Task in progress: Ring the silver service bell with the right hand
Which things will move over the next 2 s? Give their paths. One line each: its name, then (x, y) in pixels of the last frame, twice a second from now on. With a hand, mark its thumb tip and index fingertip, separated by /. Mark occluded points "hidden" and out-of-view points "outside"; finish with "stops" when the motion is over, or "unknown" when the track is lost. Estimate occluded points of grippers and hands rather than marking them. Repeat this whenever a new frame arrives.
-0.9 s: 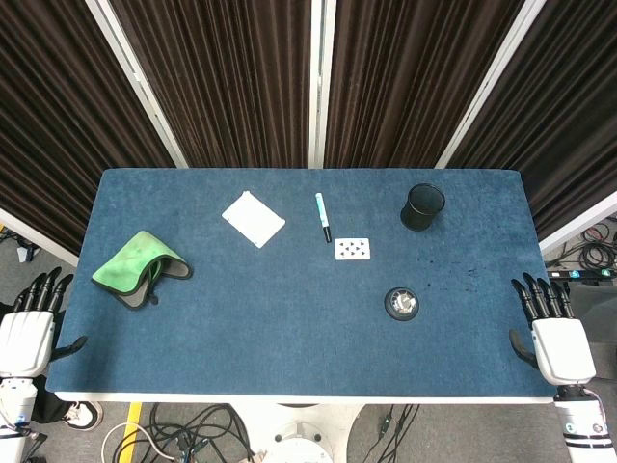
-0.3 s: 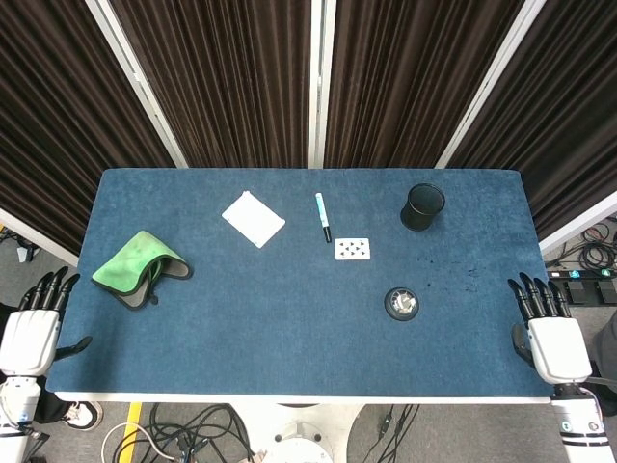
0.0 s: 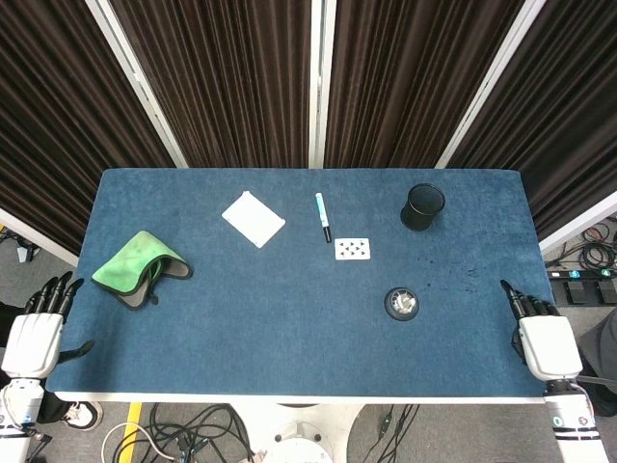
right robot hand: (518, 329)/(502, 282) (452, 331)/(426, 296) (438, 329)/(410, 296) (434, 328)/(408, 298) (432, 328)/(408, 298)

